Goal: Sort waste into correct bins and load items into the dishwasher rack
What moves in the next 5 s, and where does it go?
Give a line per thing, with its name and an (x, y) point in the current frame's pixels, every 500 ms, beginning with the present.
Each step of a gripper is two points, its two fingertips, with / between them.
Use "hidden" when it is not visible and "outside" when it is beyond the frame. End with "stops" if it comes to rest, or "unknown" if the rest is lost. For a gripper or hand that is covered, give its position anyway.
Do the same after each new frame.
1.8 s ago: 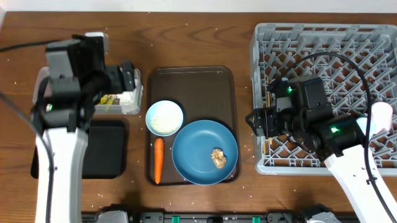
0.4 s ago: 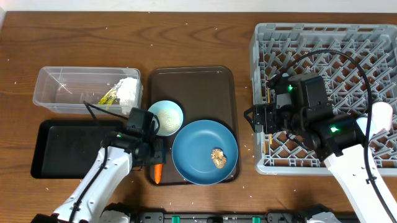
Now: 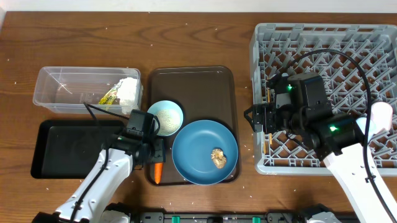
orange carrot: (159, 160) (158, 160) (155, 166) (131, 158) (101, 158) (96, 158) (97, 159) (95, 162) stops
robot's left gripper: (151, 154)/(165, 153) (156, 152)/(164, 152) (155, 162)/(161, 161) (131, 144)/(138, 142) (77, 153)/(80, 146) (80, 167)/(87, 146) (99, 127)/(117, 112) (161, 110)/(181, 115) (171, 109)/(186, 111) (173, 115)/(185, 115) (175, 115)/(181, 115)

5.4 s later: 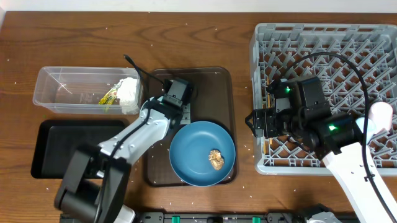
small light blue bowl: (159, 114) (138, 110) (100, 136) (95, 135) (90, 135) (86, 135) (85, 135) (87, 131) (120, 114) (192, 83) (248, 65)
white rice: hidden hidden (99, 140) (97, 144) (96, 148) (94, 151) (93, 151) (92, 150) stops
robot's left gripper: (176, 112)/(177, 112) (159, 108)/(160, 108) (109, 117)/(109, 116) (93, 124)/(93, 123) (83, 127)/(83, 127) (83, 127)/(83, 127) (81, 127)/(81, 127) (84, 126)/(83, 126) (98, 105)/(99, 105) (182, 80)/(182, 80) (276, 61)/(277, 61)
robot's right gripper: (247, 120)/(271, 116) (248, 120)/(271, 117) (247, 120)/(271, 117) (247, 120)/(271, 117) (247, 120)/(271, 117) (247, 120)/(272, 117) (248, 120)/(271, 118) (248, 122)/(272, 119) (248, 119)/(271, 117) (315, 88)/(338, 102) (347, 101)/(366, 122)

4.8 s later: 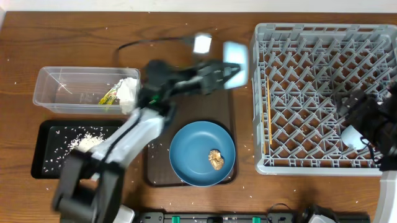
small light blue bowl: (235, 64) (267, 66) (299, 68) (297, 71) (286, 73) (281, 81) (279, 85) stops
robot's left gripper: (248, 65)/(248, 65) (302, 69)/(302, 69) (316, 70)/(316, 70) (307, 69)/(307, 70) (297, 72)/(299, 72) (286, 74)/(296, 76) (276, 83)/(286, 79) (252, 78)/(263, 67) (178, 91)/(204, 83) (151, 127)/(174, 127) (161, 150)/(181, 151)
robot's right gripper: (341, 98)/(362, 117) (352, 103)/(371, 125) (349, 107)/(368, 129) (347, 112)/(366, 134) (346, 113)/(366, 134) (346, 113)/(366, 135) (346, 113)/(367, 135) (345, 113)/(367, 135) (292, 114)/(314, 117) (258, 116)/(281, 113) (259, 111)/(283, 109)

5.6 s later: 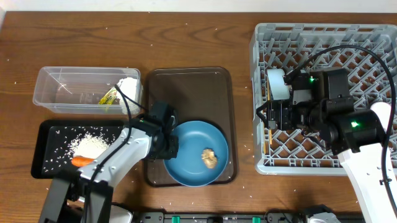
large blue plate: (195, 154) (167, 149) (123, 141) (76, 144) (41, 147) (40, 141) (67, 105) (165, 87) (211, 94) (216, 99) (289, 71)
brown food scrap: (209, 158) (181, 150) (139, 138) (98, 142) hidden (95, 145) (95, 145) hidden hidden hidden hidden
robot's left gripper: (170, 153)/(171, 153) (155, 149)/(155, 149) (92, 153)/(93, 152) (49, 162)/(50, 162) (15, 159)/(16, 159) (20, 143)/(21, 143) (34, 128)/(35, 128) (135, 88)/(136, 88) (174, 90)/(175, 91) (172, 92)/(188, 96) (150, 89)/(189, 97)
robot's right gripper: (259, 111)/(283, 109) (260, 110)/(285, 108) (261, 107)/(286, 105) (260, 105)/(287, 102) (260, 104)/(287, 102) (260, 105)/(287, 102) (261, 104)/(288, 102) (245, 101)/(265, 90) (230, 104)/(247, 88) (237, 90)/(238, 88) (319, 76)/(322, 76)

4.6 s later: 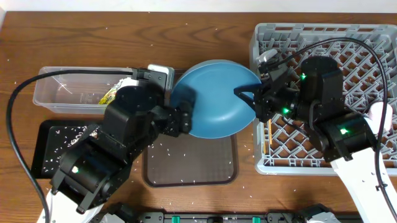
large blue plate: (216, 99) (308, 64) (374, 45) (354, 55) (342, 62) (339, 64) stops
robot's left gripper: (164, 90)/(197, 98) (148, 89)/(187, 97) (145, 98)/(184, 106) (145, 98)/(184, 106) (145, 99)/(184, 106) (145, 101)/(183, 108) (140, 100)/(180, 107) stops
robot's right gripper: (239, 89)/(240, 87) (344, 72)/(347, 73) (390, 69)/(392, 70) (369, 72)/(370, 73) (345, 63)/(372, 67) (335, 56)/(379, 62) (327, 109)/(378, 106) (308, 161)/(350, 144) (311, 151)/(355, 145) (295, 134)/(330, 136) (292, 127)/(325, 129)

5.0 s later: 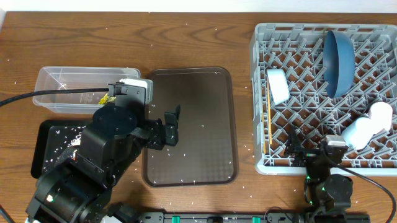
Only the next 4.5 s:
robot's left gripper: (141, 100)/(180, 107) (141, 100)/(180, 107) (140, 101)/(179, 108) (96, 105)/(136, 104) (80, 126)/(119, 121) (98, 124)/(132, 121) (107, 128)/(139, 125) stops

